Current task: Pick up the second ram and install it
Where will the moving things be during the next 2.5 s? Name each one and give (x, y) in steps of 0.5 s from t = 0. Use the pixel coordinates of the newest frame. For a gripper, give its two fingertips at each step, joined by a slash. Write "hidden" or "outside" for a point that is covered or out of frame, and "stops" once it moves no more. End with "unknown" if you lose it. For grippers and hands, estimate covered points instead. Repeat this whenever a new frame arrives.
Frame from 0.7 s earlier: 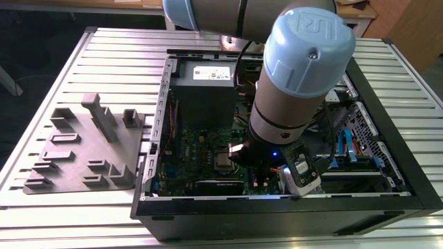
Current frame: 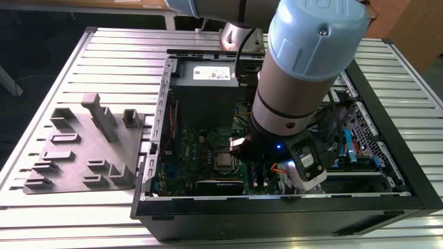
gripper: (259, 169)/(259, 169) (259, 169)/(259, 169) (259, 166)/(259, 166) (258, 160)/(258, 160) (258, 156)/(258, 156) (258, 151)/(258, 151)

